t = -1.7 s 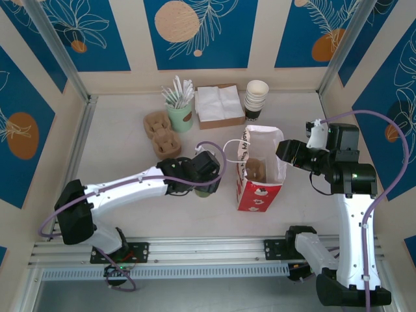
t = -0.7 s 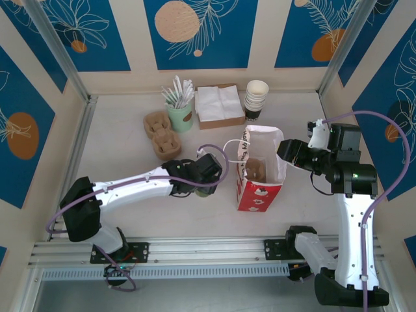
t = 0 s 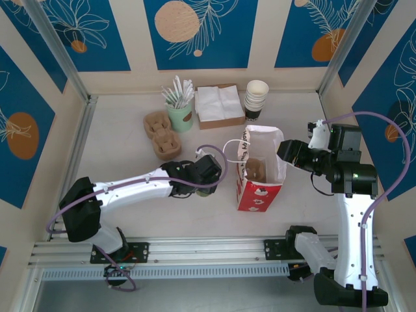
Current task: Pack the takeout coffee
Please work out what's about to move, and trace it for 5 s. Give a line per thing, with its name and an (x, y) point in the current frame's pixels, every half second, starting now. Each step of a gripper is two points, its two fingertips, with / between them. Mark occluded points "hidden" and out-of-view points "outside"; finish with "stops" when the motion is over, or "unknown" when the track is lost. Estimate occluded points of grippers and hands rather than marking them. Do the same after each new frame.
green coffee cup with black lid: (203, 184) (201, 185) (198, 186) (199, 184) (203, 175) (205, 162) (206, 149) (213, 145) (225, 147) (230, 156) (232, 160)
red and white paper bag: (260, 169) (260, 169) (260, 169) (260, 169) (258, 169) (252, 167) (247, 166) (237, 167) (228, 171) stops
brown cardboard cup carrier: (255, 175) (255, 175) (255, 175) (255, 175) (254, 174) (251, 173) (248, 172) (240, 174) (231, 179) (228, 176) (229, 175)
robot's left gripper: (195, 176)/(212, 182) (195, 175)/(210, 180) (190, 176)/(205, 182) (191, 174)/(206, 180) (194, 167)/(210, 173) (196, 154)/(213, 161) (192, 139)/(210, 147) (197, 132)/(215, 142) (212, 135)/(229, 144) (220, 144)/(235, 152) (223, 146)/(237, 155)
robot's right gripper: (279, 148)/(290, 152) (280, 139)/(291, 142) (270, 129)/(281, 123) (260, 133)/(267, 122) (258, 135)/(263, 123) (253, 127)/(253, 127) (251, 126)/(251, 126) (247, 126)/(248, 126) (240, 131)/(240, 131) (239, 130)/(245, 131) (249, 124)/(256, 126)

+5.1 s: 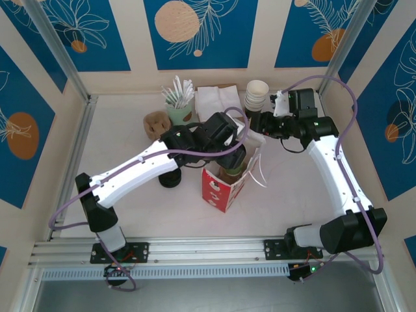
green coffee cup with black lid: (232, 160) (232, 167) (232, 171) (231, 166) (232, 162) (230, 162) (228, 163) (225, 163) (224, 161) stops
red and white paper bag: (231, 169) (230, 171) (229, 173) (229, 170) (228, 166) (226, 165) (225, 164) (223, 163) (222, 159) stops
brown cardboard cup carrier: (229, 175) (228, 177) (227, 178) (226, 175) (225, 172) (224, 171) (223, 171) (221, 170) (218, 170) stops
robot's left gripper: (225, 147)/(239, 157) (228, 157)/(242, 168) (228, 157)/(241, 169) (226, 149)/(238, 160) (228, 150)/(239, 161) (224, 151)/(236, 161) (223, 150)/(236, 159) (221, 151)/(234, 162) (218, 149)/(231, 160) (217, 146)/(230, 156) (216, 143)/(229, 153)
robot's right gripper: (250, 124)/(257, 127) (250, 133)/(257, 135) (250, 134)/(258, 135) (260, 129)/(270, 131) (259, 127)/(267, 130) (250, 131)/(260, 130) (242, 131)/(248, 127) (240, 127)/(240, 127) (235, 128)/(235, 128) stops

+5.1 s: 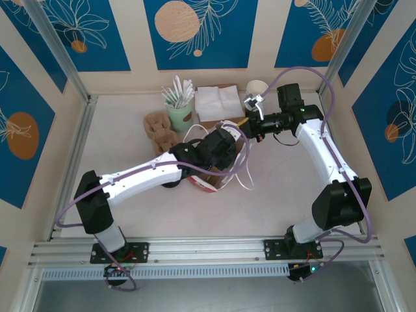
green coffee cup with black lid: (222, 162) hidden hidden hidden hidden hidden hidden hidden hidden (206, 168) (208, 166)
red and white paper bag: (219, 159) (218, 158) (218, 159) (217, 159) (216, 160) (216, 160) (215, 161) (211, 163) (205, 165) stops
robot's left gripper: (216, 142)/(229, 152) (214, 142)/(227, 151) (213, 141)/(226, 151) (212, 142)/(225, 152) (213, 143)/(225, 153) (212, 144)/(225, 153) (211, 146)/(223, 155) (211, 151)/(223, 160) (206, 152)/(219, 160) (204, 151)/(218, 157) (204, 151)/(218, 155)
robot's right gripper: (233, 131)/(233, 130) (232, 131)/(232, 131) (232, 132)/(232, 132) (232, 134)/(232, 134) (231, 134)/(231, 134) (231, 134)/(231, 134) (230, 135)/(230, 135) (229, 135)/(229, 134) (233, 129)/(235, 124) (248, 115)/(252, 111) (255, 118)/(262, 118)

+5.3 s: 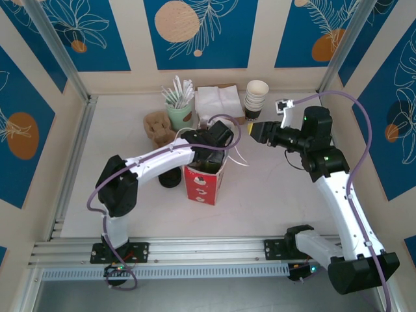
green coffee cup with black lid: (209, 165) (210, 163) (211, 162) (211, 160) (211, 158) (212, 157) (210, 157) (212, 155) (218, 152) stops
red and white paper bag: (207, 162) (208, 162) (209, 161) (209, 160) (209, 159) (211, 158) (209, 159) (212, 158) (218, 157) (225, 157) (225, 155)
brown cardboard cup carrier: hidden hidden (209, 168) (209, 166) (210, 165) (211, 164) (209, 164) (212, 164) (218, 162) (223, 162) (222, 162)
robot's left gripper: (205, 150)/(219, 153) (206, 149)/(219, 152) (203, 147)/(221, 151) (200, 147)/(221, 151) (199, 145)/(220, 149) (198, 144)/(220, 148) (196, 143)/(220, 147) (196, 136)/(221, 138) (202, 126)/(227, 125) (194, 111)/(217, 110) (181, 112)/(202, 110)
robot's right gripper: (248, 126)/(255, 125) (243, 132)/(253, 134) (239, 136)/(249, 139) (232, 135)/(243, 139) (228, 135)/(239, 137) (234, 135)/(235, 135) (235, 135)/(235, 135) (237, 135)/(237, 135) (240, 132)/(240, 132) (244, 135)/(244, 135) (243, 137)/(243, 137)

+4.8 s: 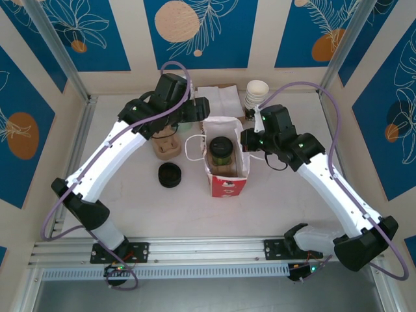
green coffee cup with black lid: (221, 150) (220, 148) (223, 149) (214, 152) (213, 155) stops
red and white paper bag: (225, 156) (224, 155) (224, 153) (218, 156) stops
brown cardboard cup carrier: (222, 162) (222, 162) (223, 161) (216, 163) (214, 165) stops
robot's left gripper: (182, 110)/(204, 107) (179, 114)/(199, 111) (172, 109)/(192, 105) (162, 104)/(182, 98) (148, 91)/(168, 83) (146, 88)/(164, 79) (152, 95)/(165, 90) (154, 98)/(163, 94) (158, 95)/(164, 92) (161, 93)/(167, 90) (162, 93)/(169, 89)
robot's right gripper: (243, 136)/(243, 136) (242, 138)/(242, 138) (242, 134)/(242, 134) (234, 134)/(235, 134) (228, 133)/(232, 134) (244, 106)/(253, 109) (259, 100)/(266, 106) stops

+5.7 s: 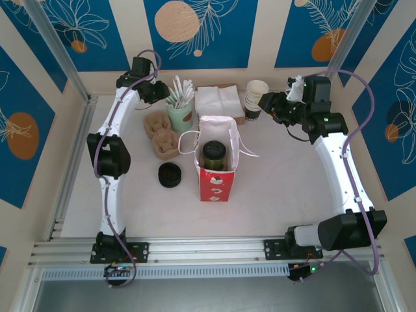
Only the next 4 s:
white wrapped straw: (173, 103) (172, 101) (171, 96) (173, 88) (171, 84) (199, 123) (206, 158) (204, 162) (203, 164)
robot's left gripper: (162, 97)/(167, 95) (163, 96)/(164, 95) (158, 81)/(159, 81) (160, 78)/(161, 78) (146, 70)/(148, 70) (186, 110)/(188, 111) (203, 142)/(207, 145) (196, 131)/(212, 141) (193, 133)/(209, 138)
robot's right gripper: (258, 102)/(263, 107) (259, 104)/(264, 109) (261, 98)/(266, 102) (258, 89)/(263, 91) (257, 102)/(263, 105) (257, 113)/(262, 115) stops

